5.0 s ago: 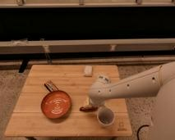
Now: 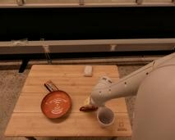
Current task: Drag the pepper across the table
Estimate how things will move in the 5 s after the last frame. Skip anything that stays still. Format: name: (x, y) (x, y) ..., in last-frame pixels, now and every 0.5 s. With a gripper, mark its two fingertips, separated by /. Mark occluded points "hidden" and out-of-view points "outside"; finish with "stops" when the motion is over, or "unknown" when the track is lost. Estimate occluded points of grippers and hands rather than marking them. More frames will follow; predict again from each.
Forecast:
robot's right gripper: (84, 104)/(103, 105) (84, 104)/(103, 105) (87, 104)/(99, 105) (88, 103)/(94, 103) (86, 102)/(89, 101) (79, 102)/(94, 100) (75, 102)/(98, 99) stops

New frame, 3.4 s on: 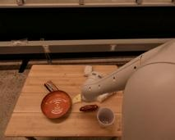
robot's right gripper: (74, 101)/(97, 98) (74, 102)/(97, 98) (74, 102)/(97, 98) (74, 103)/(97, 98) (74, 103)/(97, 98) (74, 103)/(97, 98) (74, 103)/(97, 98) (74, 104)/(97, 98) (74, 104)/(97, 98) (74, 104)/(96, 97) (73, 108)/(93, 96)

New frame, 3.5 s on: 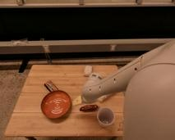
robot's right gripper: (74, 104)/(97, 98) (74, 104)/(97, 98) (74, 104)/(96, 97) (73, 108)/(93, 96) (73, 110)/(91, 97) (73, 112)/(90, 97) (74, 113)/(90, 98) (76, 114)/(90, 98) (78, 114)/(90, 100) (82, 110)/(87, 104) (84, 107)/(85, 106)

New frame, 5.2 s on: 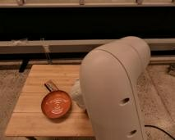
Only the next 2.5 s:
robot's right gripper: (84, 107)/(85, 106) (83, 108)/(85, 105) (84, 107)/(85, 105) (84, 106)/(85, 105) (85, 105)/(86, 103) (84, 103)/(85, 102)

